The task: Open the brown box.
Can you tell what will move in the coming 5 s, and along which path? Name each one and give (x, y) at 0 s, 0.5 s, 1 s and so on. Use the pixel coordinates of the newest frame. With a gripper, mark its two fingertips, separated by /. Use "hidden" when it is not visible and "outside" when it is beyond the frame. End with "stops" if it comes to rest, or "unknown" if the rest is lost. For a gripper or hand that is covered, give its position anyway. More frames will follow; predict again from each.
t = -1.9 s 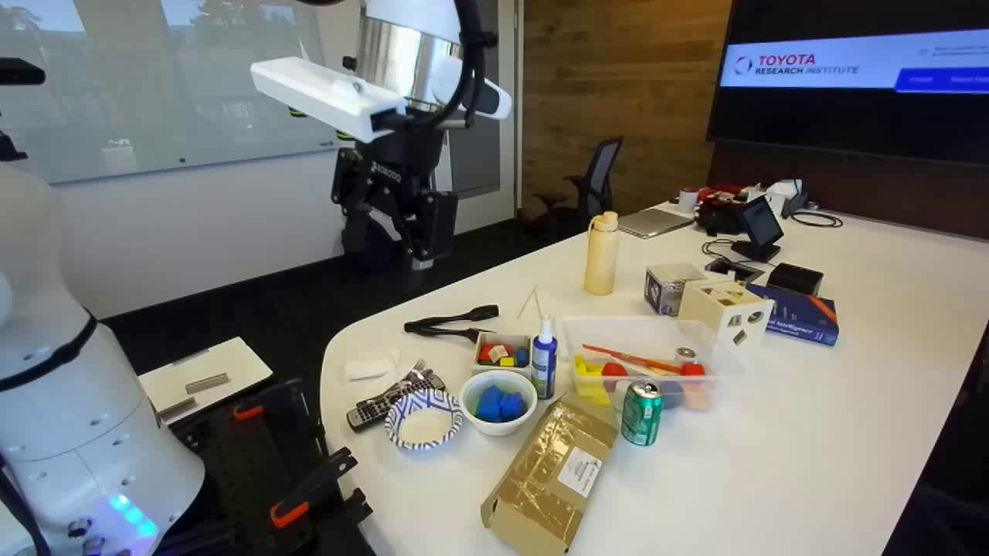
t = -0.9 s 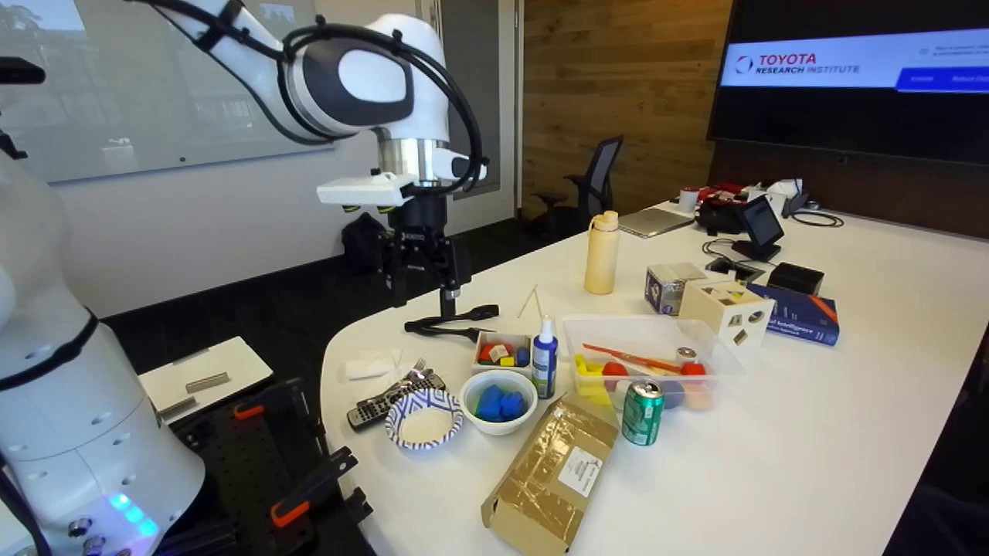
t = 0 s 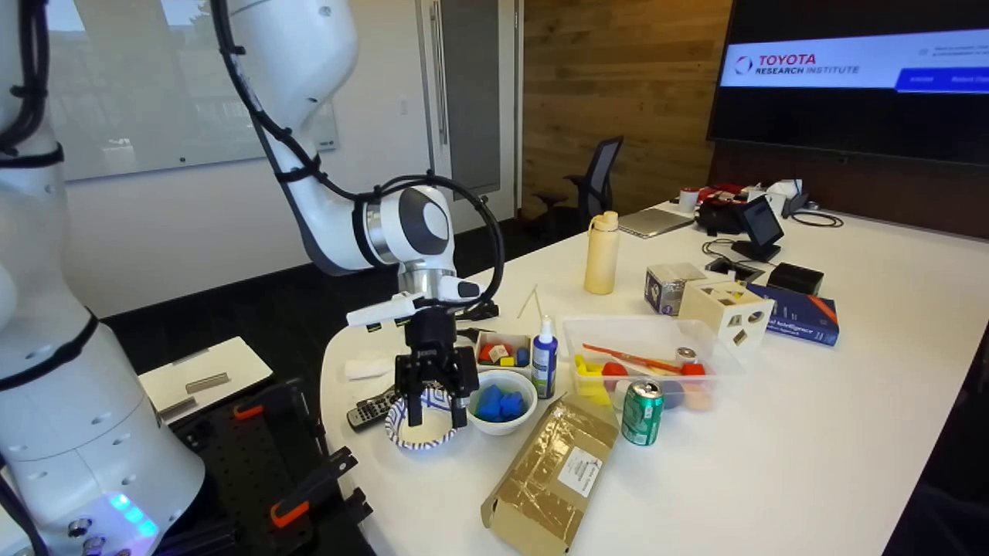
gripper: (458, 426)/(417, 425) (489, 449)/(447, 446) (489, 455)/(448, 451) (485, 455)/(447, 452) (505, 465)/(469, 462) (521, 465)/(487, 464) (526, 470)/(493, 468) (525, 476)/(501, 475) (527, 481)/(513, 480) (528, 481)/(516, 480) (531, 483)/(521, 480)

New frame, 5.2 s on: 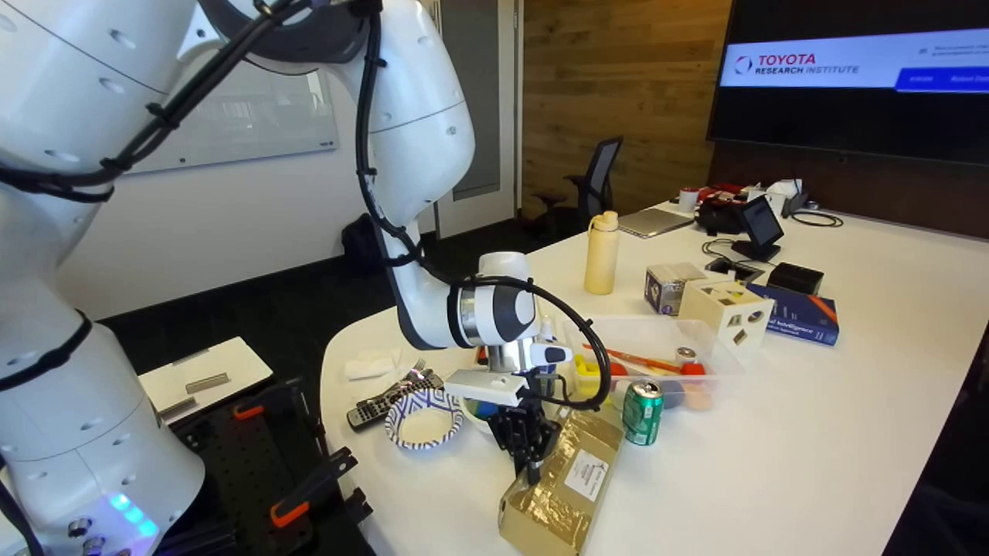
brown cardboard box: (561, 480) (562, 478) (566, 478) (573, 482) (584, 486) (584, 486) (584, 486) (586, 486) (589, 485) stops
gripper: (533, 480)/(523, 477) (539, 472)/(531, 469) (546, 467)/(540, 464) (571, 470)/(554, 461) (599, 475)/(557, 450) (575, 462)/(534, 449) (554, 466)/(520, 464) (576, 479)/(542, 480) (587, 479)/(554, 478) (587, 457)/(556, 456) (589, 454)/(562, 452)

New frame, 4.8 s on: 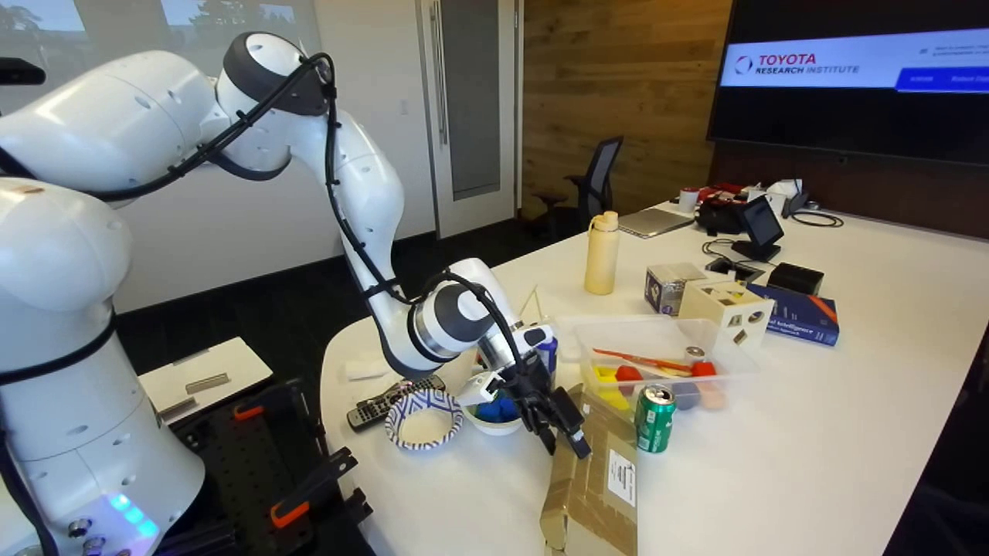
brown cardboard box: (592, 480) (597, 480) (607, 477) (614, 476) (620, 476) (635, 477) (650, 479) (654, 479) (657, 480) (659, 481) (640, 487)
green soda can: (654, 420) (654, 420) (654, 420) (654, 420) (655, 420) (671, 419) (687, 417) (692, 415) (696, 413) (697, 412) (780, 410)
gripper: (585, 452)/(557, 450) (598, 460)/(574, 456) (618, 451)/(596, 447) (638, 450)/(618, 446) (657, 439)/(641, 435) (670, 438)/(659, 437) (687, 465)/(669, 461) (702, 482)/(676, 475) (692, 492)/(661, 483) (691, 503)/(652, 488) (677, 512)/(632, 492)

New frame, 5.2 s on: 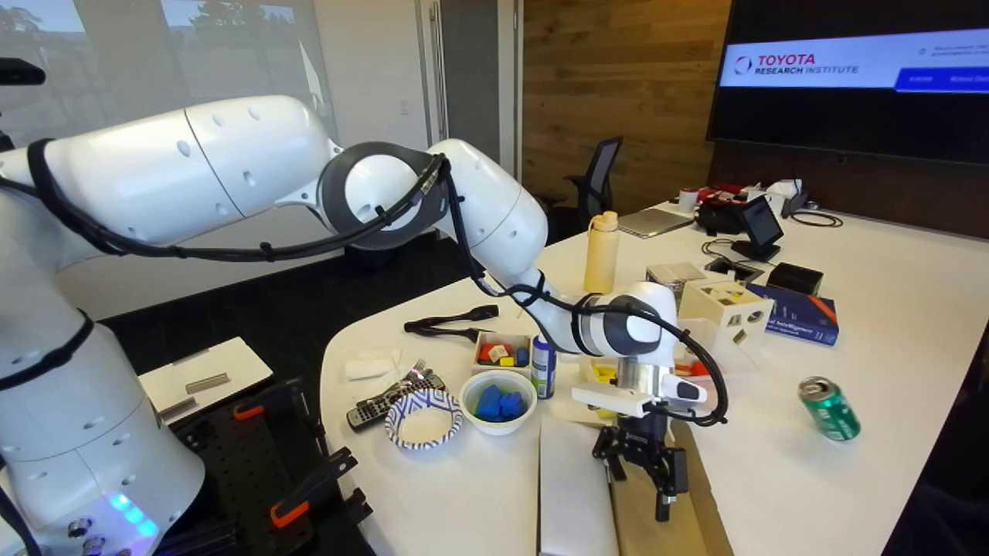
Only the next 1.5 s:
gripper: (661, 520)/(616, 498) (642, 525)/(598, 501) (642, 522)/(597, 499) (662, 463)/(615, 449)

